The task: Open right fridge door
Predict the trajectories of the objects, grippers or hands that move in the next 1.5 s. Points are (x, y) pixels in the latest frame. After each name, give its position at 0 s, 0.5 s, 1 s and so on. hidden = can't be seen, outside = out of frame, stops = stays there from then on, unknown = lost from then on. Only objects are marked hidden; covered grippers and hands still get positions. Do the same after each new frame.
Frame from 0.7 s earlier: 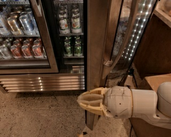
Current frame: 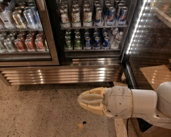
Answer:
steel-framed glass fridge door: (151, 56) (153, 53) stops

